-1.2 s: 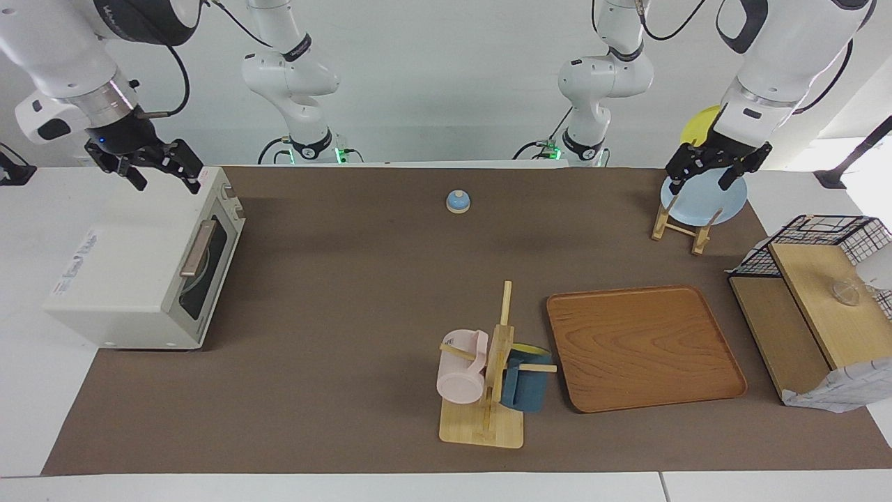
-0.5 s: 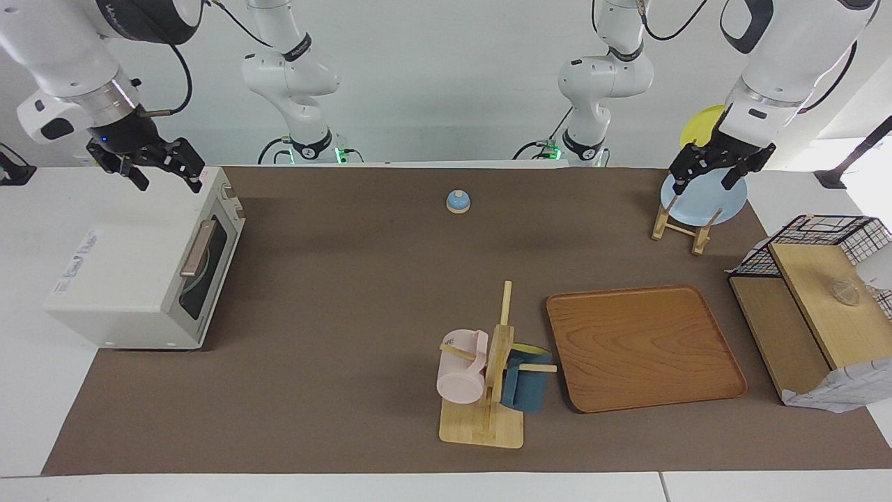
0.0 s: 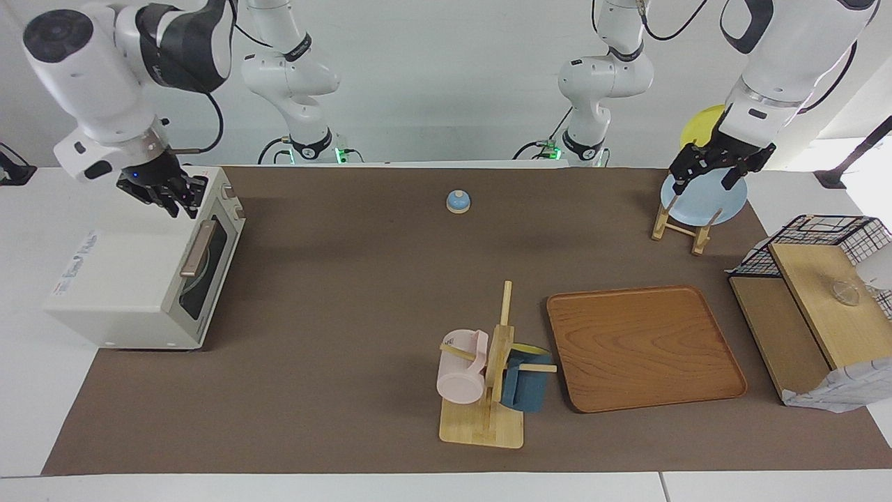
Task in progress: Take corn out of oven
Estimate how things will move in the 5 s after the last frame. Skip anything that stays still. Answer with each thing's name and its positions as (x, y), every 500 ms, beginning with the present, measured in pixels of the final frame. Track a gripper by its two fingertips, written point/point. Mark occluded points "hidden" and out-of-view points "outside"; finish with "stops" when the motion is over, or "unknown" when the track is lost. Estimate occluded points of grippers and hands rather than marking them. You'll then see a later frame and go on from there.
toaster oven door: (208, 268) (208, 268) (208, 268) (217, 269) (244, 281) (252, 289) stops
pale green plate: hidden hidden hidden (187, 270) (200, 269) (208, 271) (208, 271) (208, 271) (206, 271) (211, 280) (335, 283)
yellow corn cob: hidden hidden hidden hidden (196, 264) (206, 266) (206, 266) (206, 266) (206, 267) (207, 276) (331, 279)
robot's right gripper: (175, 214)/(193, 215) (192, 240)/(193, 240) (196, 249)/(196, 249) (222, 263)/(223, 263) (276, 301)/(276, 301) (305, 320)/(305, 320) (279, 287)/(294, 290) (241, 275)/(262, 278) (233, 277)/(253, 280) (246, 275)/(247, 275) (363, 261)/(365, 261)

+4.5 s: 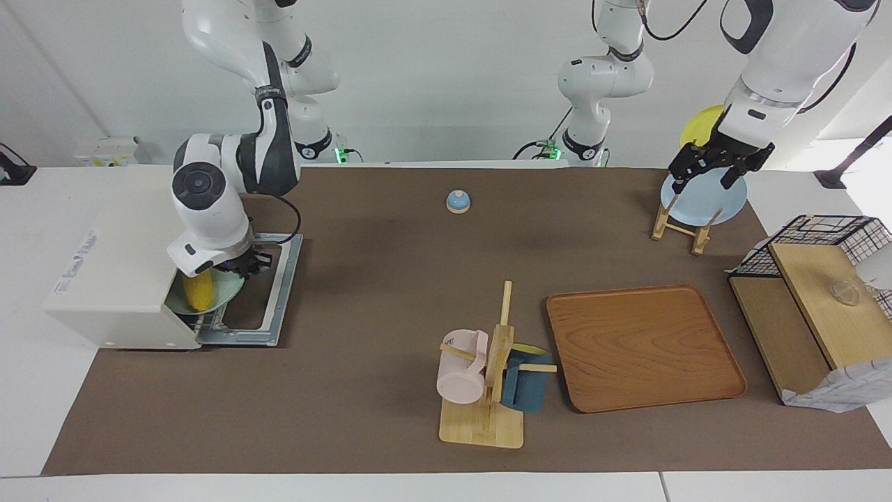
toaster oven door: (252, 289) (252, 289) (252, 289) (252, 289) (252, 289) (252, 289) (252, 288) (245, 282) (218, 271) (208, 268) (208, 268)
pale green plate: (203, 280) (327, 282) (449, 285) (457, 289) stops
yellow corn cob: (199, 276) (324, 279) (446, 282) (455, 287) (456, 288) (458, 289) (473, 294) (551, 316) (629, 337) stops
robot's left gripper: (679, 190)/(724, 184) (683, 187)/(727, 180) (685, 187)/(726, 179) (648, 205)/(686, 197) (507, 253)/(542, 243) (442, 287)/(475, 274) (448, 291)/(466, 282) (553, 323)/(573, 313) (631, 334)/(661, 326) (693, 250)/(734, 239) (694, 201)/(737, 194)
robot's right gripper: (244, 276)/(246, 276) (350, 261)/(351, 261) (485, 288)/(487, 288) (486, 285)/(510, 291) (339, 295)/(353, 299) (304, 286)/(306, 286) (294, 287)/(296, 287) (287, 280)/(288, 280) (219, 253)/(221, 254) (208, 237)/(229, 238) (180, 210)/(229, 213)

